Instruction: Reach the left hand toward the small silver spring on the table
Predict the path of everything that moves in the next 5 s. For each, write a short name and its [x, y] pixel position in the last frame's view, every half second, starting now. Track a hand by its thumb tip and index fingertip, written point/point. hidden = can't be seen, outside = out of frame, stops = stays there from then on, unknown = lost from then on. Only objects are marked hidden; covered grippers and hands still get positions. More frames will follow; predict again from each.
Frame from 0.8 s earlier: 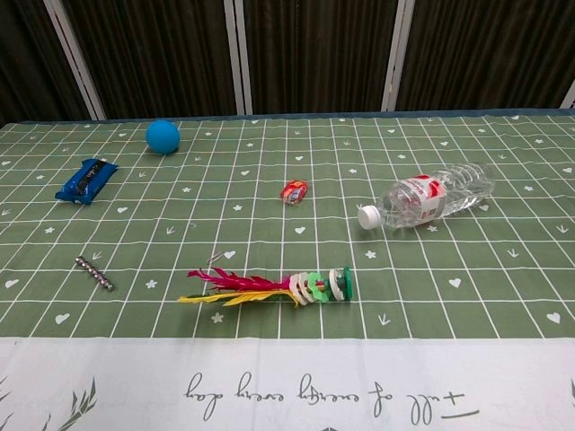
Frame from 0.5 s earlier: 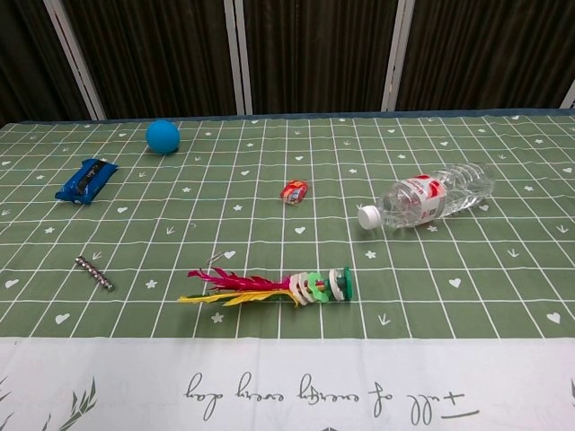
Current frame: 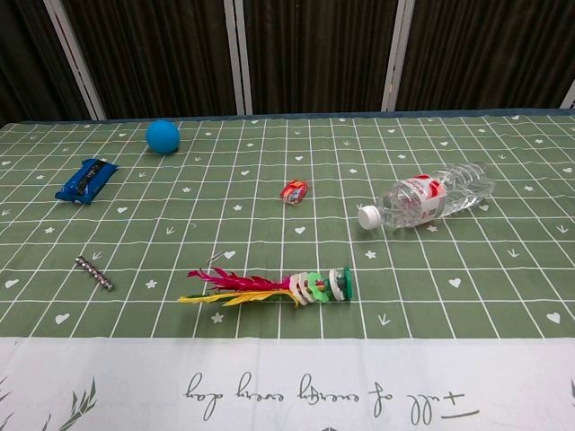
silver beaded metal rod: [94, 273] [94, 273] [94, 273] [94, 273] [94, 273] [94, 273] [94, 275] [95, 270] [117, 242] [162, 217] [196, 224]
left robot hand: outside outside [49, 257]/[66, 236] [75, 282]/[89, 264] [92, 286]/[106, 273] [102, 291]/[112, 280] [105, 292]/[112, 282] [107, 285]/[112, 275] [127, 249]/[130, 240] [175, 207]/[172, 199] [207, 207]/[204, 200]

